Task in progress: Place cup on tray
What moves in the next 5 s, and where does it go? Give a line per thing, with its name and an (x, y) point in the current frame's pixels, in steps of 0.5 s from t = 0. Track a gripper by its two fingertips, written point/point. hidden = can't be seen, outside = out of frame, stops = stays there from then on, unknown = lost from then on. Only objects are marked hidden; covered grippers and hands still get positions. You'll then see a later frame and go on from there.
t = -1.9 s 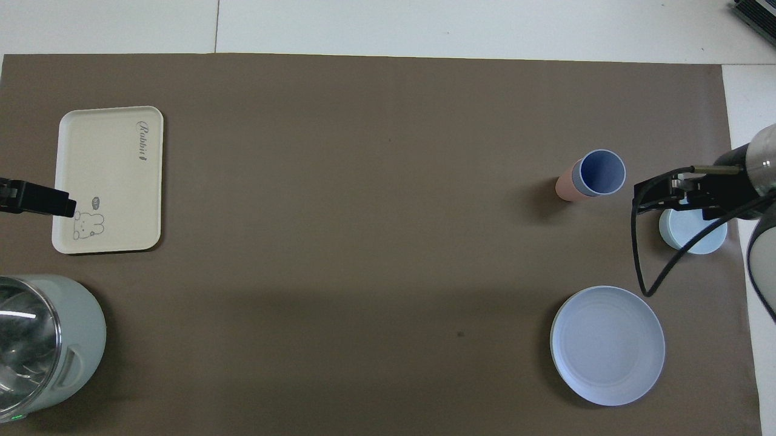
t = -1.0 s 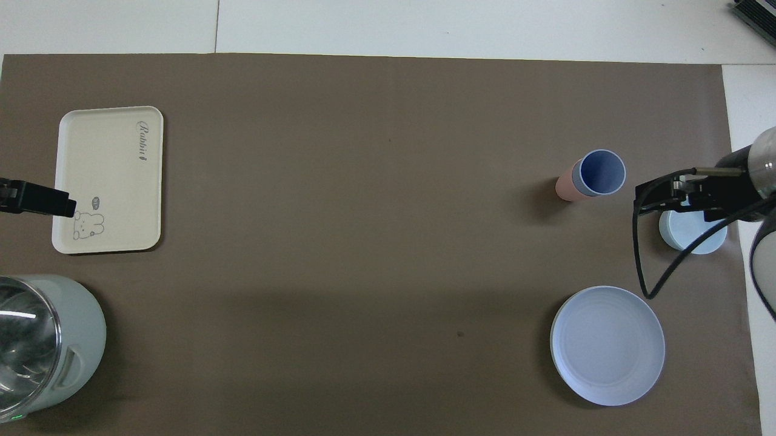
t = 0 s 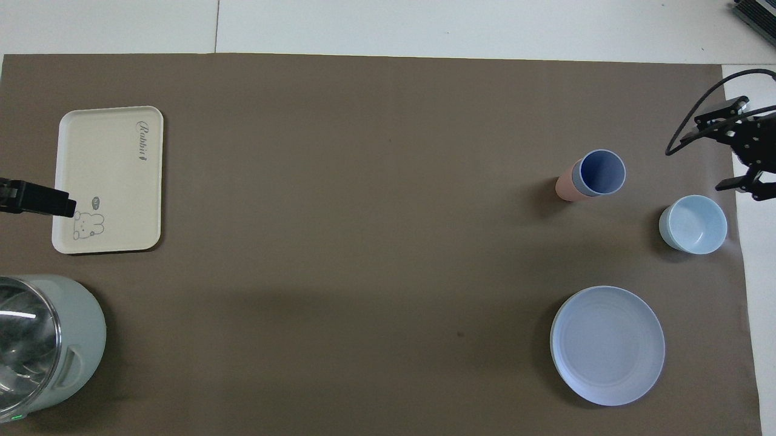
blue cup: (593, 177) (593, 177) (593, 177) (593, 177) (593, 177) (584, 183) (523, 192) (438, 212) (403, 209) (383, 207) (384, 203)
pink cup: (583, 180) (583, 180) (583, 180) (583, 180) (583, 180) (578, 184) (521, 192) (441, 211) (408, 209) (389, 207) (390, 203)
robot's left gripper: (68, 208)/outside (68, 208)/outside (68, 208)/outside (68, 208)/outside (68, 208)/outside (68, 208)/outside (71, 207)/(2, 199) (174, 194)/(108, 205) (331, 192)/(285, 228) (348, 187)/(315, 221) (363, 175)/(339, 206)
robot's right gripper: (720, 183)/(687, 139) (674, 182)/(659, 137) (628, 192)/(616, 151) (598, 198)/(589, 159) (588, 200)/(581, 160) (570, 206)/(562, 170) (515, 210)/(503, 174) (442, 236)/(427, 196) (397, 238)/(386, 195) (393, 232)/(385, 189) (395, 230)/(387, 188)

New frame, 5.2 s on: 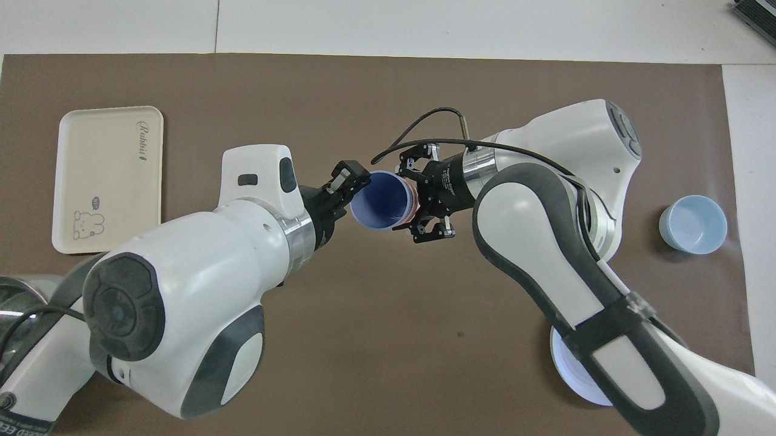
blue cup: (384, 201) (383, 201) (384, 201) (386, 199) (383, 189) (305, 168) (188, 151) (86, 153) (82, 168) (104, 173) (102, 172)
pink cup: (390, 201) (390, 201) (390, 201) (390, 200) (392, 192) (434, 175) (500, 160) (568, 172) (586, 187) stops
robot's left gripper: (364, 177)/(341, 206) (366, 181)/(343, 210) (373, 189)/(349, 217) (365, 199)/(357, 208) (362, 202)/(359, 205) (300, 187)/(298, 190) (144, 160)/(141, 162) (43, 154)/(41, 156) (56, 172)/(54, 173) (83, 166)/(67, 172) (89, 156)/(35, 150)
robot's right gripper: (395, 226)/(387, 183) (393, 226)/(386, 183) (393, 226)/(386, 183) (395, 223)/(388, 180) (395, 218)/(389, 175) (416, 204)/(413, 161) (492, 186)/(493, 146) (556, 197)/(560, 162) (568, 208)/(572, 176) stops

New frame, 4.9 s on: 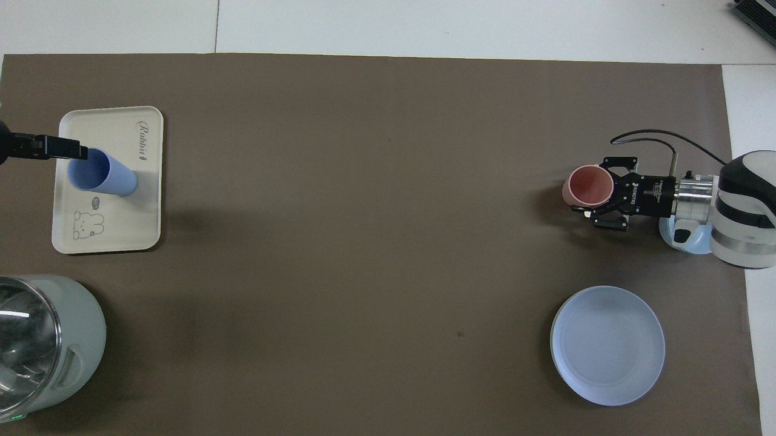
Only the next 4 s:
robot's left gripper: (82, 152)/(31, 151) (112, 178)/(53, 167) (73, 205)/(5, 193) (83, 217)/(14, 208) stops
robot's right gripper: (569, 206)/(575, 173) (575, 209)/(583, 169) (605, 211)/(605, 170) (660, 201)/(642, 165) (680, 209)/(641, 182) (644, 218)/(592, 205) (673, 200)/(613, 191) (698, 205)/(633, 195) (698, 211)/(633, 201)

